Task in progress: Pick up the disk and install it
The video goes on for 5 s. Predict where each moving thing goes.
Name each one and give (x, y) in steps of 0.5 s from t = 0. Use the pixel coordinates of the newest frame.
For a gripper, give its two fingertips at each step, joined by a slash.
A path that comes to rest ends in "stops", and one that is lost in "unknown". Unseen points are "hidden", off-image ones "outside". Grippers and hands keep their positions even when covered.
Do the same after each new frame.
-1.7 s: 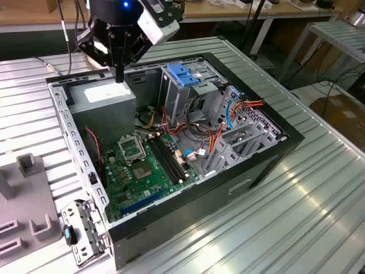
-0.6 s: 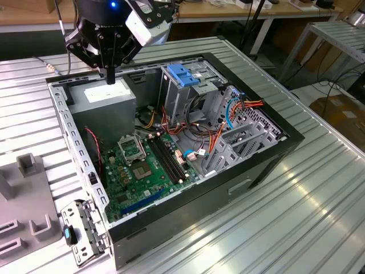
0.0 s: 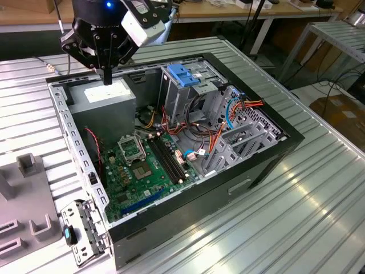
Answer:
gripper: (110, 85)/(110, 85) (108, 85)/(108, 85) (106, 86)/(106, 86) (104, 86)/(104, 86) (102, 87)/(102, 87) (100, 87)/(99, 87) (98, 87)/(97, 88) (95, 88)/(95, 88) (93, 89)/(93, 89) (92, 89)/(91, 89) (90, 89)/(89, 89)

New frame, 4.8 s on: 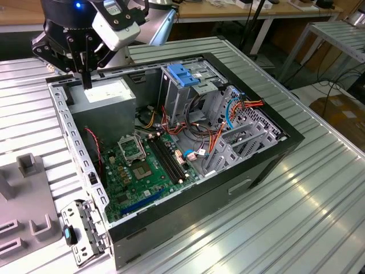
gripper: (90, 89)/(90, 89) (89, 89)/(88, 90) (87, 90)/(87, 90) (85, 90)/(85, 90) (84, 90)/(83, 91) (82, 91)/(82, 91) (81, 91)/(80, 91) (79, 91)/(79, 92) (78, 92)/(78, 92) (77, 92)/(76, 92) (75, 92)/(75, 92)

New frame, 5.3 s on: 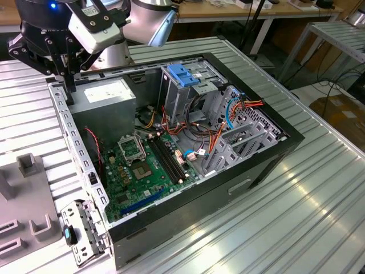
gripper: (74, 93)/(74, 93) (73, 93)/(72, 93) (71, 93)/(71, 93) (69, 94)/(68, 94) (66, 94)/(66, 94) (64, 95)/(64, 95) (62, 95)/(62, 95) (60, 95)/(60, 96) (58, 96)/(58, 96) (55, 97)/(55, 97) (52, 97)/(52, 97)

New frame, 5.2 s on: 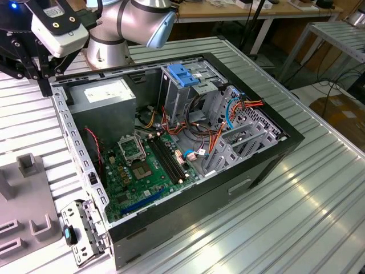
gripper: (51, 97)/(50, 97) (47, 96)/(47, 96) (42, 97)/(42, 97) (38, 97)/(37, 97) (34, 98)/(33, 98) (28, 99)/(28, 99) (22, 100)/(21, 101) (16, 102)/(15, 102) (11, 103)/(11, 103) (6, 104)/(6, 104) (1, 105)/(1, 105)

